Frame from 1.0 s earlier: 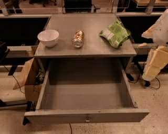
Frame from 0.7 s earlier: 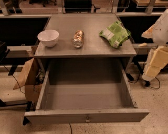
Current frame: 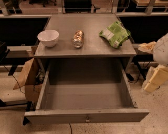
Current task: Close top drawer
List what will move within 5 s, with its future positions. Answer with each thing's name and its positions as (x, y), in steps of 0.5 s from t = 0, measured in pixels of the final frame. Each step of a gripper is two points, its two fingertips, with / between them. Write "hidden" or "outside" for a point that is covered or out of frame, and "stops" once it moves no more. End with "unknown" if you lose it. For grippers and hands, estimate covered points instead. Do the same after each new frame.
grey top drawer: (86, 88) (86, 88) (86, 88) (86, 88) (86, 88) (86, 88) (86, 86) (86, 83) (86, 77) (86, 74) (86, 72)
white gripper with yellow fingers: (139, 48)/(144, 93) (131, 69)/(136, 112) (125, 89)/(128, 120) (121, 106)/(123, 122) (117, 117)/(118, 120) (112, 118)/(112, 120) (108, 116)/(108, 118) (105, 110)/(107, 118) (105, 99)/(109, 128) (105, 94)/(105, 121) (99, 95)/(98, 107)

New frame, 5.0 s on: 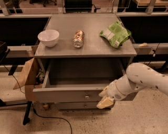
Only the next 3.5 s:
grey top drawer: (86, 72) (86, 70) (86, 69) (86, 68) (86, 65) (85, 60) (85, 58) (85, 57)
white gripper with yellow fingers: (99, 95)/(98, 107) (98, 95)/(98, 98) (97, 94)/(97, 95) (96, 90)/(96, 92) (96, 83)/(94, 94) (97, 75)/(93, 96) (96, 71)/(91, 92) (96, 70)/(90, 91)

